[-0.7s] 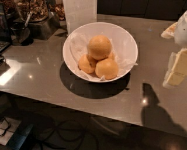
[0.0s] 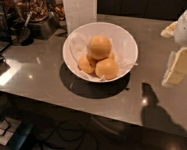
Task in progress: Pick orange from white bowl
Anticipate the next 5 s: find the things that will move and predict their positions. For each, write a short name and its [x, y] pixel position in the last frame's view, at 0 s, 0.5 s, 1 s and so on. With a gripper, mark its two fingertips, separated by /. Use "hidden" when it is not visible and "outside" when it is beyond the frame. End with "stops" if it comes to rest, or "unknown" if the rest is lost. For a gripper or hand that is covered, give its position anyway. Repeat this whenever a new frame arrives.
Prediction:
large orange: [100, 47] [100, 47] [100, 47] [100, 47] [100, 47] [100, 47] [100, 47] [100, 47] [100, 47] [101, 48] [105, 48]
robot gripper: [162, 35]/[165, 86] [143, 34]/[149, 78] [125, 33]/[133, 70] [113, 33]/[122, 65] [109, 35]/[117, 66] [102, 35]/[111, 65] [99, 38]/[105, 63] [98, 40]/[102, 60] [98, 41]/[101, 59] [99, 41]/[102, 60] [102, 40]/[105, 63]

